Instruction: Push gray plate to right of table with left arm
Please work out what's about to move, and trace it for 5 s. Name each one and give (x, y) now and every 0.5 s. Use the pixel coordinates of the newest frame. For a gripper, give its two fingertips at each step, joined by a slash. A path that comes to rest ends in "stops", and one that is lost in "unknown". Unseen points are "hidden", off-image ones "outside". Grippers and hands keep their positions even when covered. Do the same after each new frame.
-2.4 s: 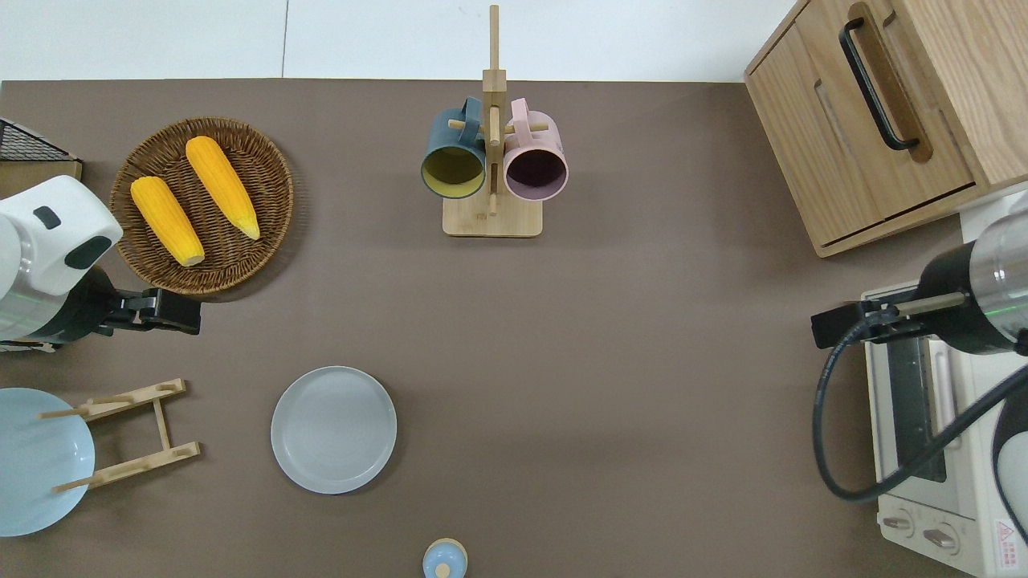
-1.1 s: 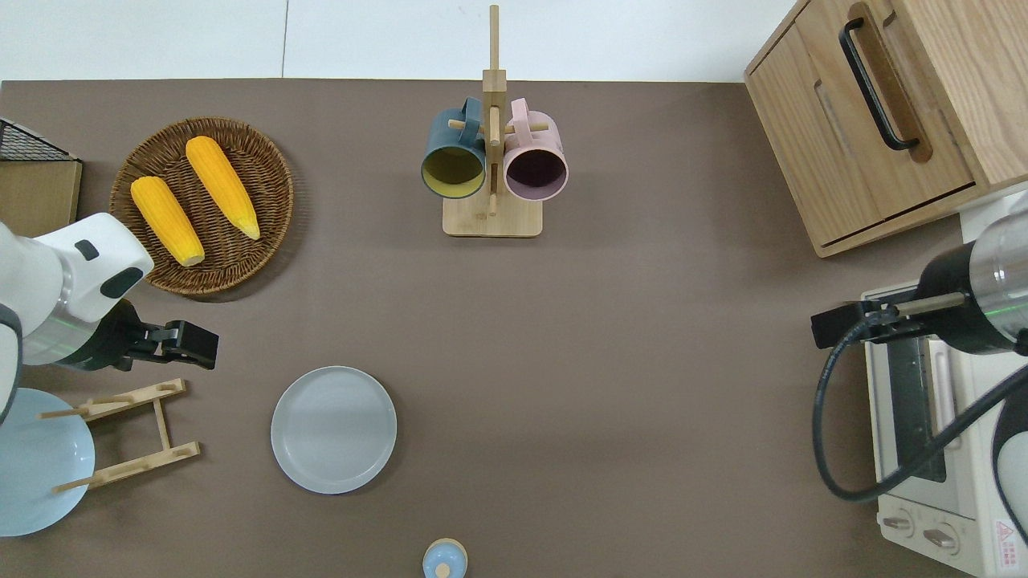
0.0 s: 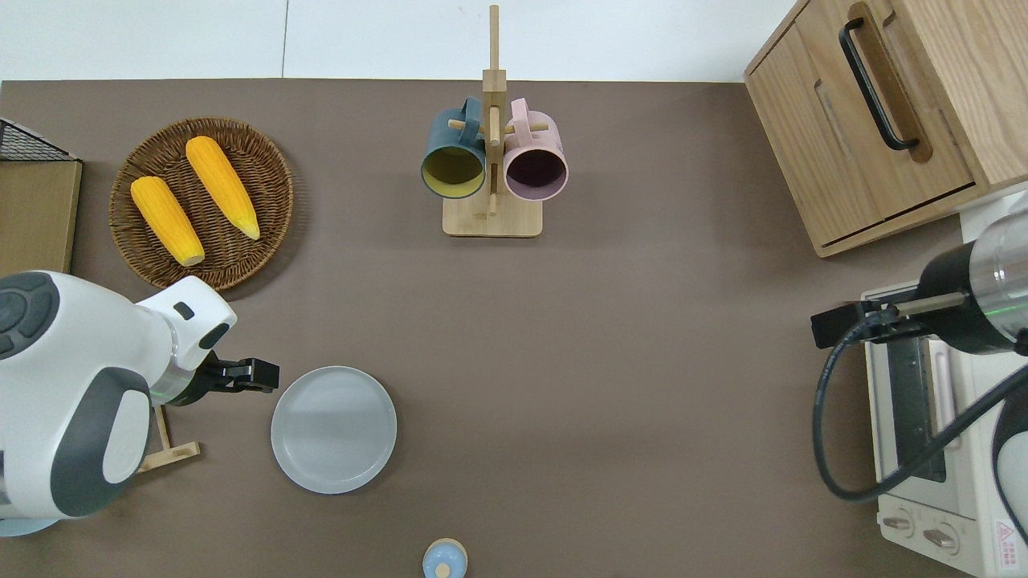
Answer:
gray plate: (334, 429) (334, 429) (334, 429) (336, 428) (337, 427) (344, 422) (377, 417) (418, 412) (458, 408) (516, 406) (575, 404)
robot's left gripper: (275, 394)/(209, 399) (289, 416)/(227, 420) (297, 424)/(237, 428) (300, 424)/(248, 429) (293, 427)/(278, 428) (290, 427)/(284, 428) (317, 427)/(315, 428) (377, 429)/(375, 430) (435, 424)/(432, 425) (490, 432)/(488, 433) (539, 434)/(536, 435)

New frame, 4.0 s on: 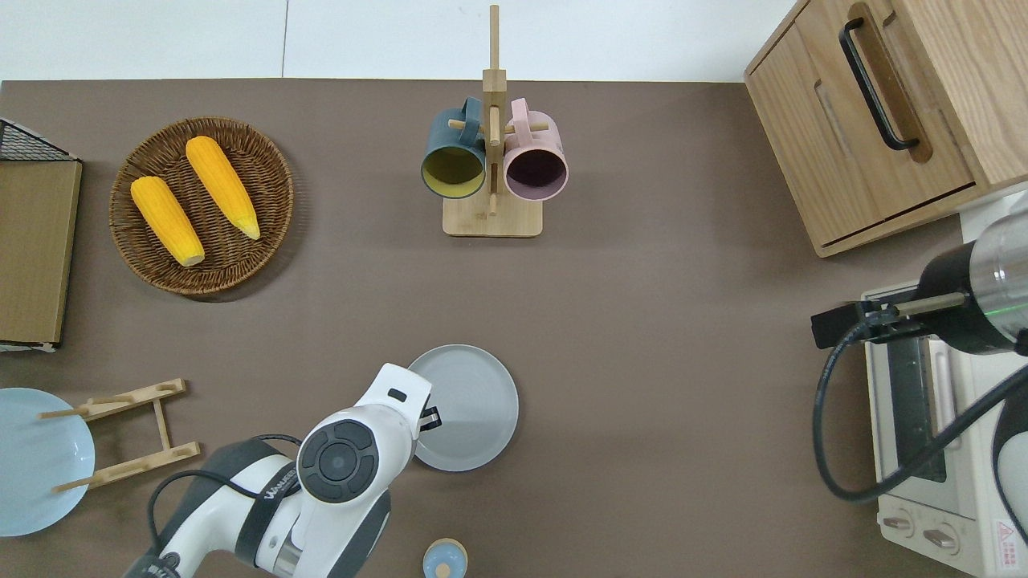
gray plate: (458, 408) (516, 406) (575, 404) (620, 404) (640, 405) (660, 407) stops
robot's left gripper: (435, 424)/(432, 425) (490, 432)/(488, 433) (539, 434)/(536, 435) (582, 437)/(580, 438) (609, 444)/(607, 445) (621, 438)/(614, 443) (637, 419)/(593, 449) (605, 395)/(556, 425) (515, 368)/(459, 391) (402, 329)/(337, 346) (270, 324)/(193, 336)

